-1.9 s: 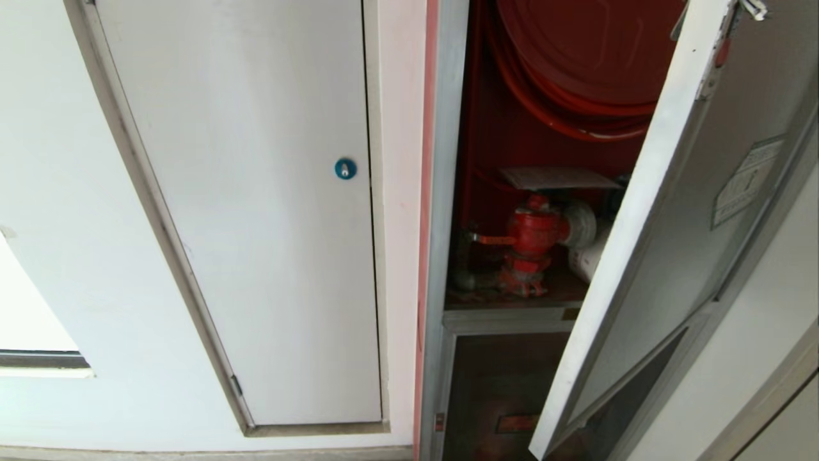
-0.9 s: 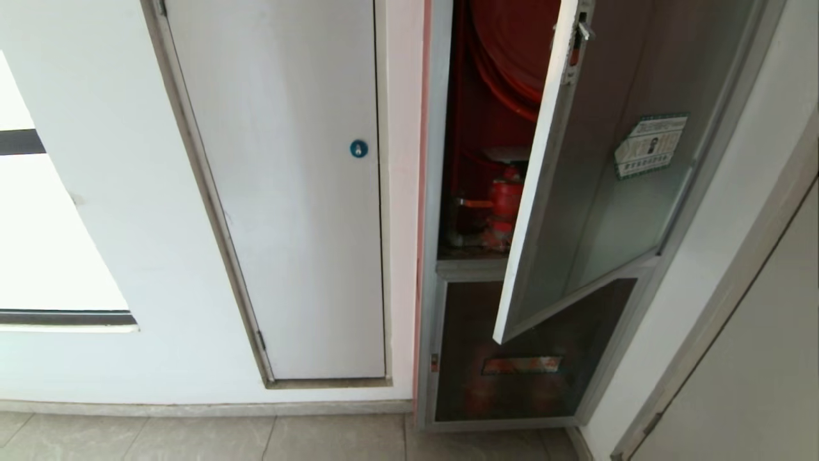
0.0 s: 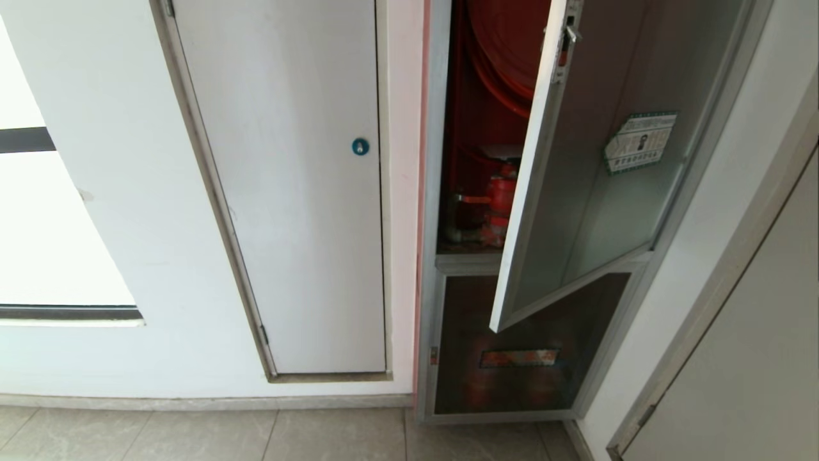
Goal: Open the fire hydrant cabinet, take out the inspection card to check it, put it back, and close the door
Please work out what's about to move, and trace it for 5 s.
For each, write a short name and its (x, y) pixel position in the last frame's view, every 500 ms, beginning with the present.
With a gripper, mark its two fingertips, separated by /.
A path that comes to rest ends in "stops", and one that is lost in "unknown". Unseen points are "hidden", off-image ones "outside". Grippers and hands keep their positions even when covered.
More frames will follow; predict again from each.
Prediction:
robot's right gripper: outside outside outside outside outside (795, 337)/(796, 336) (689, 311)/(690, 310) (600, 253)/(601, 252) (551, 200)/(552, 199) (511, 159)/(512, 158) (490, 148)/(492, 148)

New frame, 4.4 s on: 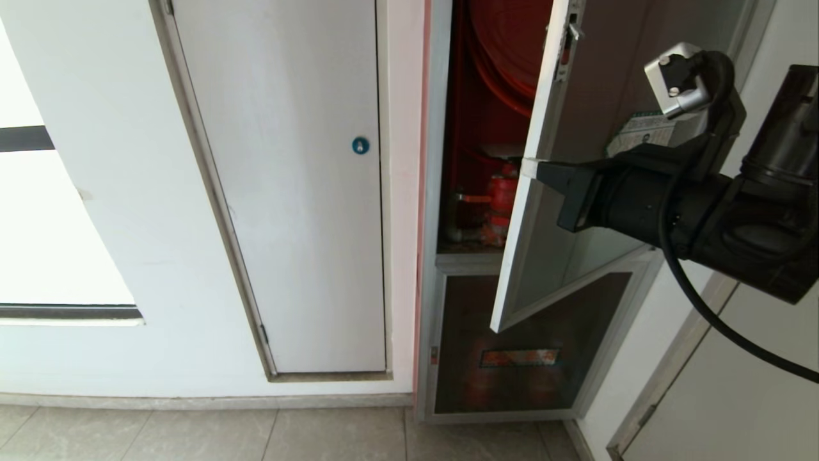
robot's right gripper: (520, 162)/(522, 162) (494, 145)/(496, 145) (482, 150)/(483, 150) (478, 141)/(479, 141) (485, 140)/(487, 140) (494, 140)/(496, 140) (503, 140)/(504, 140) (513, 139)/(515, 139) (523, 141)/(525, 141) (531, 148)/(532, 148) (542, 150)/(544, 150)

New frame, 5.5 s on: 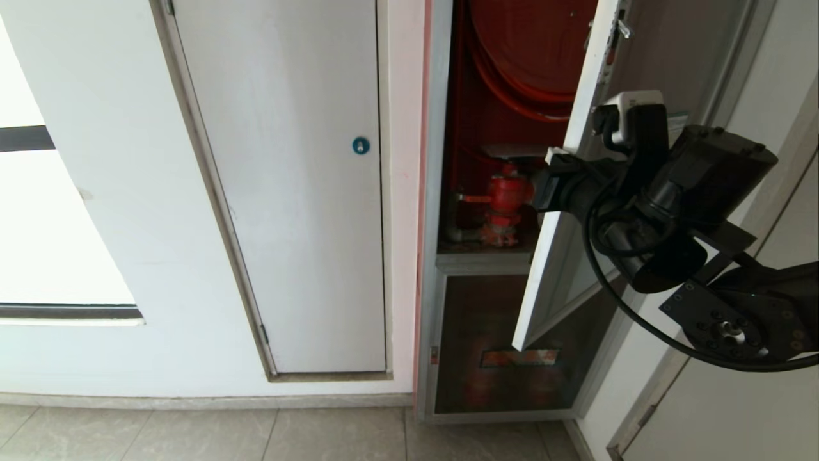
metal-framed glass cabinet door: (637, 146) (649, 153) (659, 160) (668, 168) (682, 170) (702, 167) (721, 170) (732, 184) (739, 208) (747, 228) (753, 231)
robot's right gripper: (556, 152)/(557, 152) (577, 154)/(578, 154) (605, 155)/(607, 155) (630, 164)/(632, 164) (653, 165)/(655, 165) (676, 171)/(678, 171) (710, 178)/(712, 178) (741, 189)/(743, 190) (775, 200)/(777, 200) (818, 206)/outside outside

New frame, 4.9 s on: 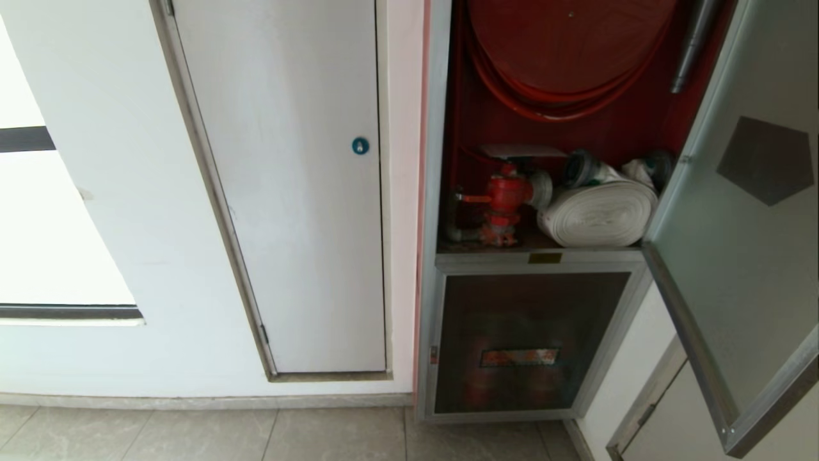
metal-framed glass cabinet door: (752, 232) (755, 229) (756, 221) (757, 212) (758, 205) stops

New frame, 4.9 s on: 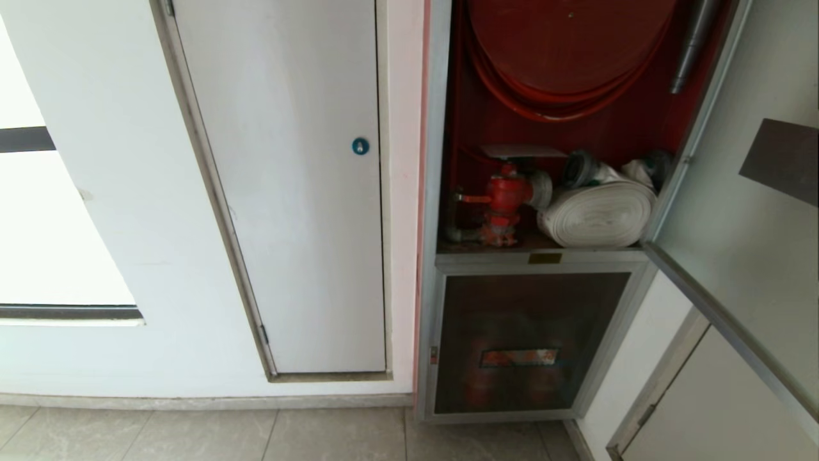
metal-framed glass cabinet door: (758, 205) (758, 205) (758, 205) (762, 212) (771, 236) (783, 274) (797, 317) hidden hidden hidden hidden
white inspection card: (522, 152) (522, 152) (522, 152) (528, 156) (543, 166) (567, 182) (593, 199) (633, 225) (642, 230) stops

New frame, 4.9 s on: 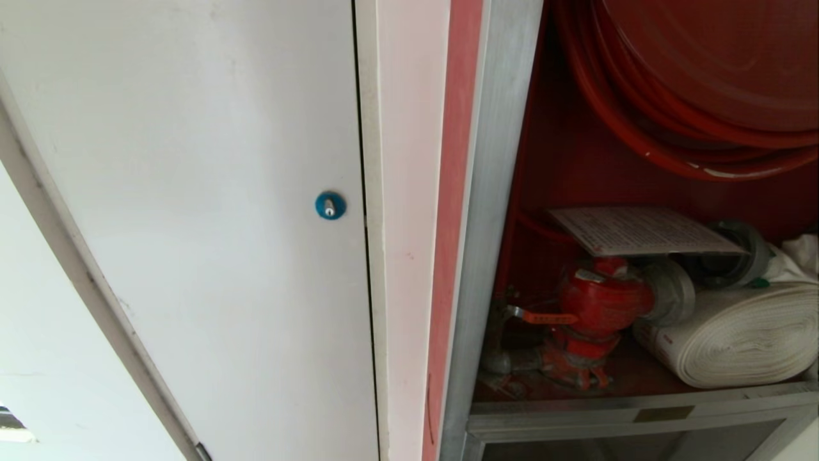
white inspection card: (642, 230) (642, 230) (642, 230) (642, 230) (642, 230) (642, 230) (642, 230) (642, 230) (644, 228) (654, 231) (688, 252)
robot's right gripper: outside outside outside (798, 303)/(799, 302) (729, 289)/(751, 241) (701, 281)/(726, 216) (686, 271)/(712, 202) (670, 251)/(692, 198) (676, 230)/(677, 228) (694, 233)/(695, 231) (751, 241)/(752, 238)

